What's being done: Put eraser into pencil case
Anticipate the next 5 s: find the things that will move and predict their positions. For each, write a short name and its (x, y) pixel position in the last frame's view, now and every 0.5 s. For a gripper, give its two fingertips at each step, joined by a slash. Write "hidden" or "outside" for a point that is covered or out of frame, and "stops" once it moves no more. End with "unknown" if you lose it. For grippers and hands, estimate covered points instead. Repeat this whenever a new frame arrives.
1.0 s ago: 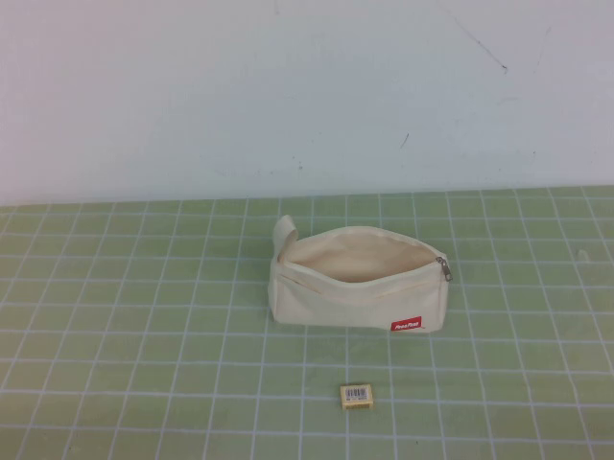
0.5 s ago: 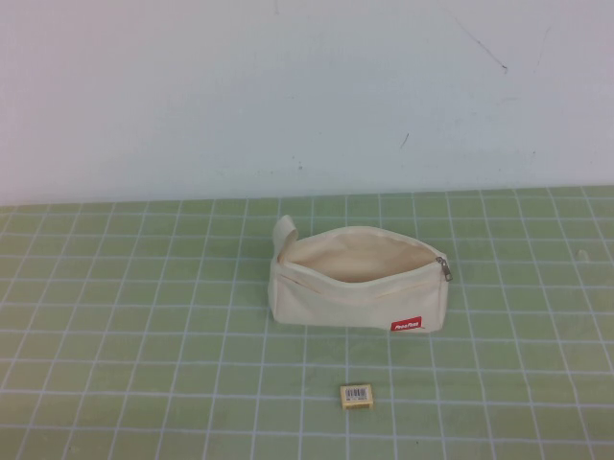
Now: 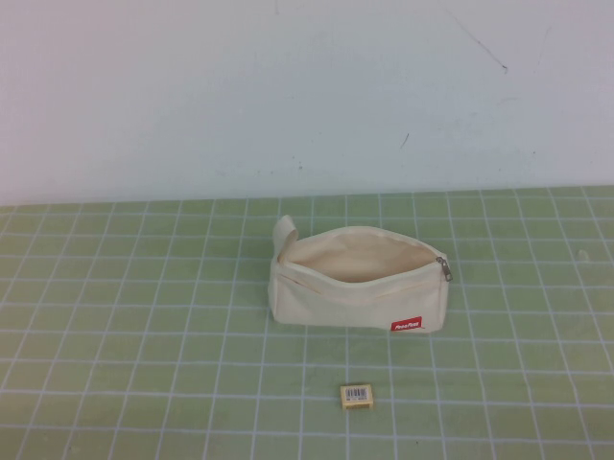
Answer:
small yellow eraser with barcode: (356, 397) (356, 397) (356, 397) (356, 397) (356, 397) (356, 397) (356, 398) (357, 400) (357, 402) (340, 359) hidden
robot's right gripper: outside outside outside outside outside (562, 378)/(562, 378) (381, 445)/(382, 440) (353, 415)/(352, 379) (365, 412)/(364, 393) (340, 335)/(341, 316) (374, 234)/(382, 208)

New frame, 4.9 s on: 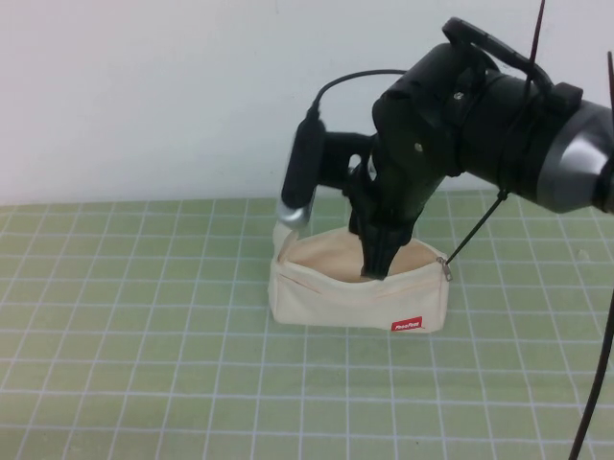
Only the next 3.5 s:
robot's right gripper: (371, 235)/(375, 216) (388, 227)/(397, 202) (494, 56)/(495, 55) outside outside outside outside outside

